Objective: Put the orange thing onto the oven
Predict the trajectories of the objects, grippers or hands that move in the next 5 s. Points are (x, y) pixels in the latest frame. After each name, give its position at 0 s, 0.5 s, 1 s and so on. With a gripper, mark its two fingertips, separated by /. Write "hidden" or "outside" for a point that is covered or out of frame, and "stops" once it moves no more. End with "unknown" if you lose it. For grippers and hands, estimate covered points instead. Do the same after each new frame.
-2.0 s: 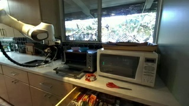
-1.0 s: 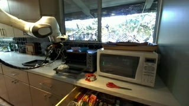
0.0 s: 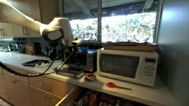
orange tape dispenser: (91, 77) (91, 77) (91, 77) (91, 77) (91, 77) (91, 77) (91, 77) (91, 77) (91, 77) (91, 77) (88, 72)
gripper: (79, 66)/(76, 61) (86, 76)/(84, 69) (87, 78)/(85, 70) (96, 83)/(94, 74) (98, 83)/(95, 75) (96, 82)/(93, 74) (94, 82)/(92, 74) (95, 84)/(92, 76) (95, 82)/(93, 77) (93, 80)/(93, 79) (91, 75)/(91, 75)

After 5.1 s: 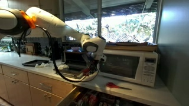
orange tape dispenser: (87, 71) (77, 63) (73, 61) (78, 47) (86, 40) (88, 44) (90, 44) (92, 45) (91, 47) (90, 48) (90, 49)
gripper: (91, 74)/(90, 73) (80, 63)/(80, 63) (78, 62)/(77, 61) (82, 48)/(81, 47) (89, 37)/(89, 37) (93, 45)/(92, 44) (96, 44)/(95, 44) (96, 45)/(95, 45) (94, 48)/(93, 48) (93, 49)/(93, 48) (94, 49)/(92, 47)

